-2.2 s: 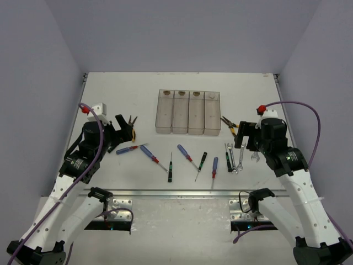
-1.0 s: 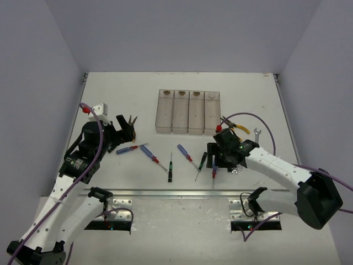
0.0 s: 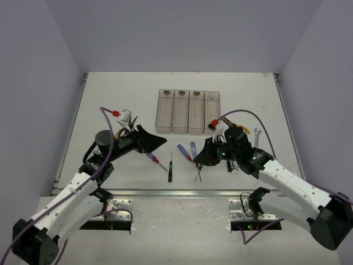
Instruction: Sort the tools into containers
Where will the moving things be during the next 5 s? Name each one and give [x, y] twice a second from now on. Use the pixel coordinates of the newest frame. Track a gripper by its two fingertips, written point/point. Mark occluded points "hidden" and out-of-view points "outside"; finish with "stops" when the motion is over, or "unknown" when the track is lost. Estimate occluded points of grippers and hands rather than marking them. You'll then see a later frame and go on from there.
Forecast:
blue and red screwdriver: [196, 160] [190, 164] [178, 137] [166, 108] [163, 113] stops
blue and red screwdriver: [188, 157] [188, 157] [188, 157] [188, 157] [188, 157] [188, 157] [184, 156] [179, 161] [172, 154] [165, 120] [162, 110]
robot's left gripper: [157, 137]/[167, 140] [187, 142]/[191, 146] [189, 132]/[191, 132] [162, 93]/[165, 93] [155, 99]/[168, 100] [141, 106]/[161, 104] [130, 139]/[149, 138] [158, 146]/[169, 151] [172, 149]/[173, 150] [153, 98]/[156, 97] [156, 96]/[164, 97]
robot's right gripper: [195, 161]/[195, 160] [187, 163]/[188, 163] [188, 158]/[197, 150] [216, 148]/[233, 146] [203, 161]/[219, 155] [186, 159]/[196, 154] [184, 157]/[184, 157] [172, 159]/[173, 158] [171, 169]/[173, 164] [201, 151]/[217, 148] [209, 156]/[226, 153]

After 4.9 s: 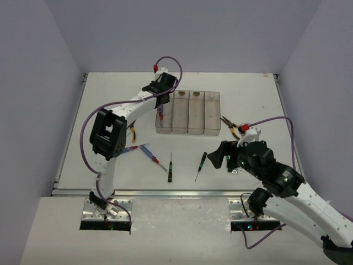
blue and red screwdriver: [161, 109] [170, 115] stops
blue and red screwdriver: [153, 158] [153, 158] [153, 158] [154, 160] [155, 161] [163, 125] [167, 102] [165, 107] [165, 113] stops
robot's left gripper: [156, 97]/[159, 97] [144, 108]/[163, 104] [137, 158]/[153, 149] [145, 160]/[153, 155] [151, 158]/[153, 157] [157, 130]/[159, 129] [164, 89]/[166, 89] [160, 96]/[173, 98] [131, 124]/[147, 113] [121, 155]/[128, 141] [127, 152]/[128, 149]
robot's right gripper: [208, 155]/[225, 152] [208, 158]/[226, 155] [207, 160]/[224, 157] [203, 162]/[221, 159] [202, 163]/[220, 160] [202, 161]/[219, 158] [203, 161]/[219, 158] [202, 162]/[219, 158] [202, 162]/[219, 159] [201, 164]/[217, 161] [200, 166]/[217, 163]

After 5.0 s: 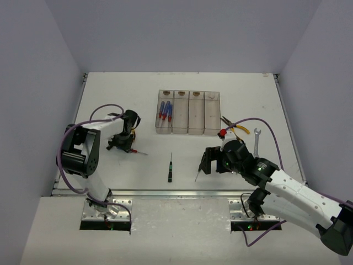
blue and red screwdriver: [131, 150] [146, 124] [163, 99] [166, 107] [164, 110] stops
black and green precision screwdriver: [201, 165] [201, 165] [201, 165] [201, 165] [201, 165] [201, 165] [201, 165] [193, 152] [184, 126] [179, 116] [177, 117]
robot's left gripper: [127, 151]/[128, 151] [129, 144]/[130, 142] [165, 94]/[166, 93] [163, 103]/[172, 103] [144, 103]/[163, 102] [130, 135]/[148, 135] [130, 133]/[148, 135] [132, 136]/[149, 138] stops
robot's right gripper: [200, 166]/[217, 163] [200, 166]/[217, 163] [202, 163]/[219, 159] [204, 164]/[221, 160] [203, 167]/[222, 166] [201, 166]/[215, 167] [203, 161]/[204, 161] [196, 156]/[197, 156] [181, 112]/[182, 112] [177, 104]/[186, 104] [197, 124]/[212, 123]

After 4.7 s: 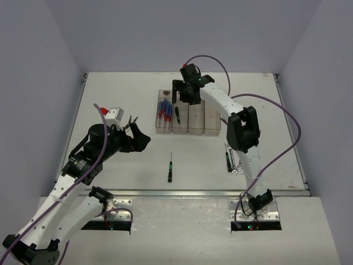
black and green precision screwdriver: [228, 159] [228, 159] [228, 159] [226, 159] [212, 145] [189, 120] [179, 117] [178, 120] [178, 120] hidden hidden
black and green precision screwdriver: [170, 169] [170, 169] [170, 169] [170, 169] [170, 169] [170, 169] [170, 169] [170, 169] [167, 169] [178, 137] [183, 122]
robot's right gripper: [174, 102]/[189, 103] [212, 136]/[225, 135] [225, 159]/[232, 158] [225, 160]/[226, 160] [216, 151]/[217, 151] [184, 117]/[184, 117] [177, 110]/[188, 112] [160, 154]/[178, 150] [167, 168]/[169, 168] [175, 146]/[175, 146] [180, 98]/[180, 98]

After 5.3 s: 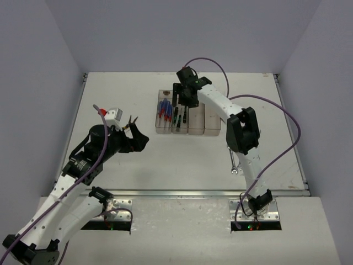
black and green precision screwdriver: hidden [116, 140] [116, 140] [116, 140] [117, 142] [117, 145] [128, 133] [165, 89] [180, 100] [183, 111] [182, 115]
robot's left gripper: [130, 137]/[148, 139] [113, 131]/[131, 124] [102, 145]/[108, 130] [111, 151]/[112, 140] [112, 151]/[113, 143] [111, 153]/[111, 153] [103, 133]/[103, 132] [158, 79]/[159, 79] [181, 89]/[182, 90] [178, 98]/[186, 98] [152, 106]/[172, 104]
robot's right gripper: [175, 105]/[188, 106] [191, 127]/[207, 124] [195, 148]/[210, 144] [194, 150]/[209, 146] [194, 149]/[208, 145] [194, 149]/[208, 145] [193, 149]/[208, 144] [207, 146]/[225, 143] [217, 156]/[235, 153] [219, 157]/[238, 156] [222, 159]/[239, 157]

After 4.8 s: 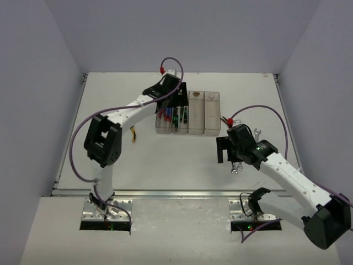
silver wrench: [232, 158] [232, 158] [232, 158] [231, 157] [227, 152] [219, 141] [201, 115] [195, 114] stops
robot's left gripper: [167, 101]/[185, 101] [130, 123]/[150, 124] [116, 133]/[137, 134] [119, 133]/[139, 135] [118, 133]/[139, 134] [118, 133]/[138, 134] [118, 133]/[138, 134] [117, 133]/[137, 135] [115, 133]/[135, 135] [116, 133]/[135, 135] [117, 134]/[137, 136]
robot's right gripper: [220, 158]/[239, 156] [224, 158]/[238, 157] [224, 157]/[236, 157] [229, 160]/[232, 160] [230, 161]/[230, 161] [221, 145]/[221, 145] [201, 113]/[201, 113] [193, 108]/[203, 110] [237, 127]/[252, 131] [237, 154]/[249, 156] [238, 158]/[239, 158]

